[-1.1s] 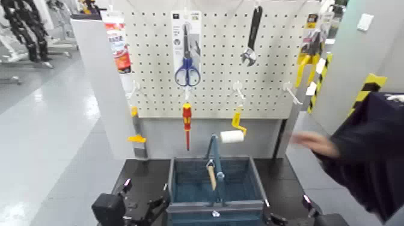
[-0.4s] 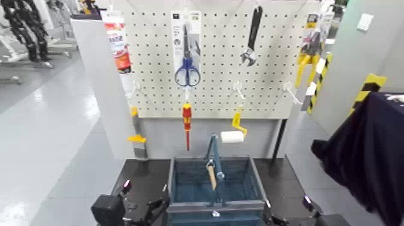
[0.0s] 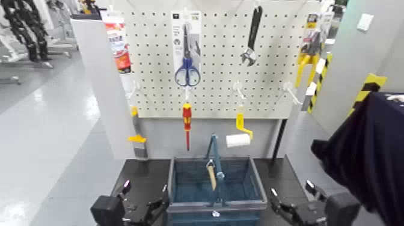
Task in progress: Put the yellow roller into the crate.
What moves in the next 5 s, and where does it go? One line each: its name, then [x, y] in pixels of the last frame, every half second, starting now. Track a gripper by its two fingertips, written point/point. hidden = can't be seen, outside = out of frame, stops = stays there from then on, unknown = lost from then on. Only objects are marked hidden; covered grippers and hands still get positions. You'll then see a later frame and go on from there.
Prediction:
robot's left gripper: [130, 185]/[167, 189] [131, 185]/[168, 189] [132, 185]/[168, 189] [134, 184]/[170, 189] [138, 182]/[173, 187] [140, 180]/[174, 185] [140, 178]/[175, 184] [140, 178]/[175, 183] [140, 178]/[174, 184] [138, 180]/[173, 185] [136, 182]/[171, 187]
robot's right gripper: [272, 196]/[307, 187] [270, 173]/[300, 161] [265, 158]/[291, 144] [259, 147]/[281, 132] [249, 139]/[268, 124] [240, 134]/[258, 118] [233, 128]/[248, 115] [235, 123]/[241, 119] [238, 121]/[238, 120] [237, 120]/[238, 119] [240, 117]/[240, 117]

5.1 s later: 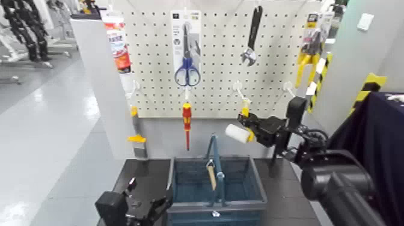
yellow paint roller: [241, 124] [243, 127] [243, 145] [241, 164] [237, 175] [227, 208] [223, 204] stops
wooden-handled tool: [211, 175] [211, 175] [211, 175] [211, 175] [211, 175] [206, 179] [188, 189] stops
robot's right gripper: [241, 117]/[241, 116] [243, 118]/[244, 118] [247, 132]/[247, 132] [242, 155]/[242, 154] [236, 165]/[236, 165] [231, 168]/[240, 164] [234, 170]/[255, 160] [244, 166]/[272, 156] [256, 170]/[289, 162] [260, 185]/[295, 178] [263, 201]/[302, 196]

